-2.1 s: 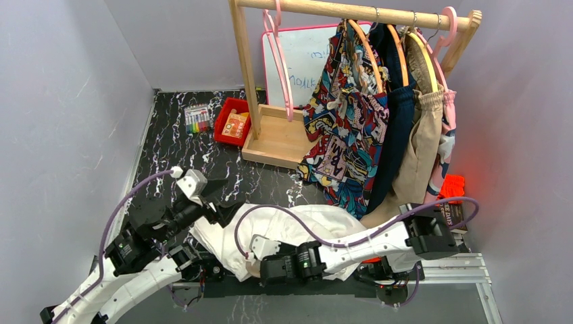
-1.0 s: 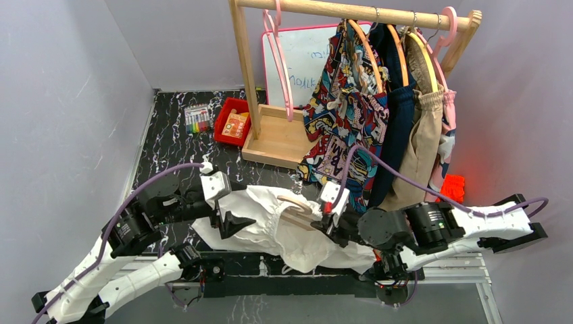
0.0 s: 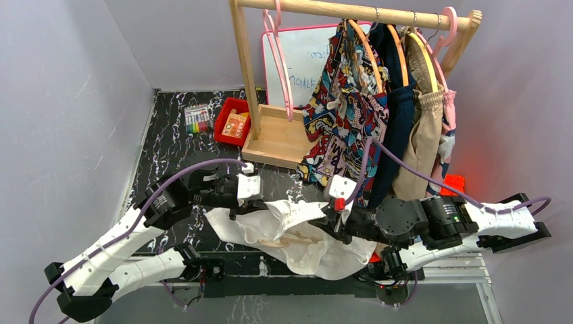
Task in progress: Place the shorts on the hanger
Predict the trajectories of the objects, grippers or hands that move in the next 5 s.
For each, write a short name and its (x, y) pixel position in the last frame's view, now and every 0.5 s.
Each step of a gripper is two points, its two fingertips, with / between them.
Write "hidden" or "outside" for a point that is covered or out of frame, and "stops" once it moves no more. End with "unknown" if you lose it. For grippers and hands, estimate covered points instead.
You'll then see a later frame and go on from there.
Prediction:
white shorts: (294, 238) (295, 239) (297, 241) (294, 245) (297, 241) (302, 232) (304, 225) (304, 224) (304, 224) (301, 221) (296, 217)
beige hanger: (290, 240) (290, 242) (289, 247) (283, 263) (285, 259) (290, 247) (292, 237) (293, 235) (293, 234) (292, 226) (288, 216)
robot's left gripper: (270, 206)/(270, 207) (263, 187)/(266, 215) (252, 204)/(253, 240) (254, 218)/(251, 252) (258, 220)/(256, 250) (269, 217)/(268, 245) (274, 220)/(271, 246) (283, 226)/(278, 253) (287, 232)/(285, 249) (284, 223)/(284, 226) (278, 207)/(278, 210)
robot's right gripper: (308, 219)/(309, 217) (304, 220)/(305, 217) (302, 218)/(303, 216) (278, 247)/(278, 245) (282, 219)/(283, 217) (293, 183)/(294, 181) (297, 168)/(299, 167) (298, 168)/(299, 167) (296, 168)/(298, 166) (294, 168)/(296, 167) (293, 169)/(299, 162)

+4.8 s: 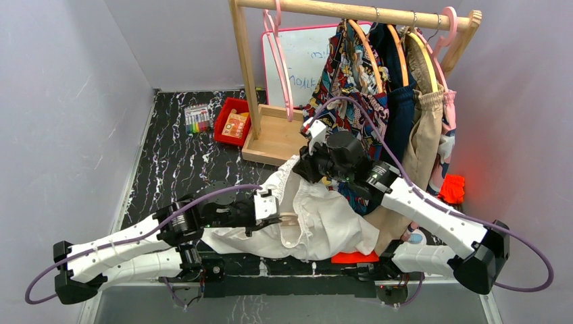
white shorts: (297, 218) (295, 215) (294, 213) (292, 211) (292, 212) (292, 222) (291, 215) (291, 213) (287, 184) (292, 189) (292, 183)
beige hanger: (289, 220) (286, 210) (285, 203) (281, 200) (280, 200) (279, 204) (284, 182) (286, 176) (285, 149) (286, 154) (285, 150)
robot's left gripper: (282, 218)/(282, 220) (276, 203)/(277, 205) (276, 200)/(277, 202) (277, 193)/(278, 195) (279, 193)/(280, 196) (271, 182)/(277, 199) (222, 151)/(248, 177) (258, 174)/(284, 180) (194, 128)/(216, 136) (237, 152)/(262, 162) (252, 153)/(276, 157)
robot's right gripper: (294, 168)/(295, 167) (293, 172)/(301, 160) (301, 180)/(315, 159) (295, 194)/(298, 171) (280, 207)/(280, 186) (277, 190)/(277, 190) (294, 169)/(294, 169) (296, 164)/(296, 164) (302, 135)/(302, 135) (293, 144)/(293, 144) (292, 139)/(292, 139)

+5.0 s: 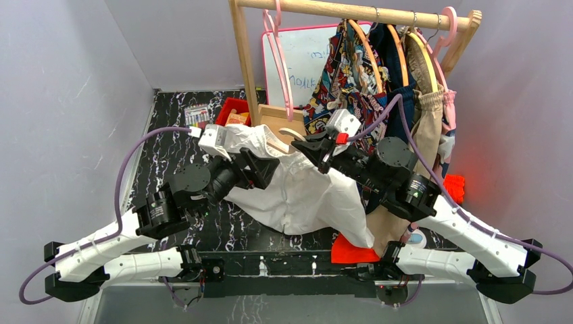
white shorts: (292, 183) (294, 198) (296, 209) (299, 215) (302, 216) (303, 215) (303, 217) (303, 218) (301, 212) (291, 192) (289, 192)
beige hanger: (285, 149) (283, 169) (283, 183) (286, 190) (289, 190) (290, 185) (290, 187) (289, 189) (285, 186) (272, 165) (271, 165)
robot's left gripper: (253, 154)/(278, 158) (236, 132)/(258, 161) (283, 164)/(289, 197) (284, 172)/(287, 185) (296, 177)/(298, 188) (282, 148)/(287, 167) (290, 159)/(289, 177) (293, 174)/(292, 180) (291, 174)/(291, 176) (275, 154)/(276, 156) (269, 144)/(270, 146)
robot's right gripper: (293, 139)/(293, 139) (290, 158)/(290, 158) (291, 173)/(291, 173) (292, 178)/(292, 178) (296, 179)/(296, 179) (296, 173)/(296, 173) (294, 178)/(294, 178) (294, 178)/(294, 178) (293, 181)/(295, 174) (303, 170)/(321, 144) (288, 169)/(304, 156)

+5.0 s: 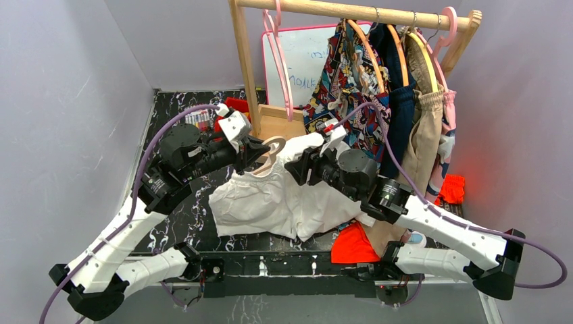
white shorts: (289, 192) (287, 190) (286, 189) (281, 187) (278, 194) (278, 205) (280, 211) (288, 215) (281, 193) (272, 167) (279, 166)
beige hanger: (271, 165) (269, 164) (269, 162) (259, 165) (254, 178) (257, 193) (271, 201) (277, 202) (280, 172) (282, 136) (289, 132)
robot's left gripper: (268, 144)/(269, 146) (264, 144)/(266, 146) (257, 140)/(259, 142) (249, 136)/(251, 137) (251, 158)/(252, 160) (253, 175)/(254, 178) (267, 180)/(267, 182) (275, 177)/(275, 179) (245, 134)/(261, 172) (127, 112)/(165, 151) (131, 112)/(168, 148)
robot's right gripper: (286, 163)/(298, 157) (287, 158)/(287, 158) (299, 168)/(299, 168) (294, 193)/(297, 190) (299, 171)/(310, 156) (294, 178)/(305, 160) (282, 191)/(285, 170) (277, 185)/(277, 184) (281, 166)/(281, 166) (307, 104)/(307, 104) (306, 103)/(306, 103)

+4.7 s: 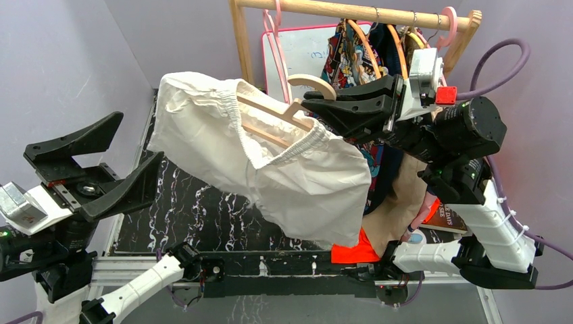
white shorts: (269, 157) (286, 172) (304, 188) (321, 203) (320, 213) (318, 214) (318, 215) (317, 215) (316, 214) stops
beige hanger: (283, 122) (292, 138) (302, 154) (311, 171) (310, 183) (306, 183) (304, 183) (302, 182) (299, 181) stops
robot's left gripper: (120, 111)/(160, 148) (137, 112)/(174, 146) (147, 113)/(185, 144) (255, 121)/(267, 166) (295, 147)/(289, 182) (306, 164)/(301, 185) (307, 173)/(304, 188) (304, 178)/(303, 181) (298, 175)/(298, 178) stops
robot's right gripper: (306, 95)/(306, 95) (307, 99)/(307, 99) (319, 120)/(319, 120) (317, 151)/(317, 151) (313, 164)/(313, 164) (308, 162)/(308, 162) (305, 163)/(305, 163) (305, 160)/(305, 160) (311, 175)/(316, 153) (299, 179)/(304, 158) (290, 170)/(291, 164)

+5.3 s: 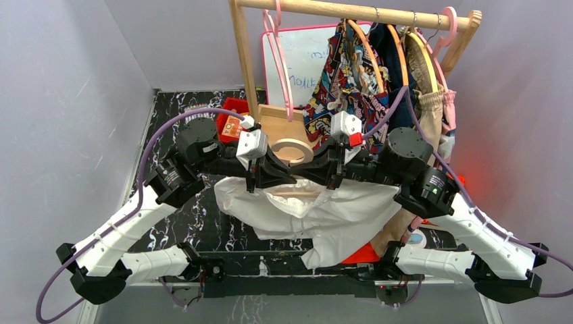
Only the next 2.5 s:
white shorts: (313, 213) (333, 212) (328, 194) (325, 167) (323, 137) (326, 130)
beige hanger: (295, 179) (311, 175) (317, 134) (325, 99) (332, 66) (326, 51)
robot's left gripper: (298, 177)/(298, 180) (270, 147)/(277, 189) (233, 139)/(255, 176) (231, 152)/(253, 184) (237, 159)/(258, 188) (242, 167)/(262, 194)
robot's right gripper: (287, 166)/(287, 166) (304, 161)/(304, 161) (318, 124)/(318, 124) (323, 83)/(323, 83) (341, 47)/(341, 47) (332, 38)/(332, 38)

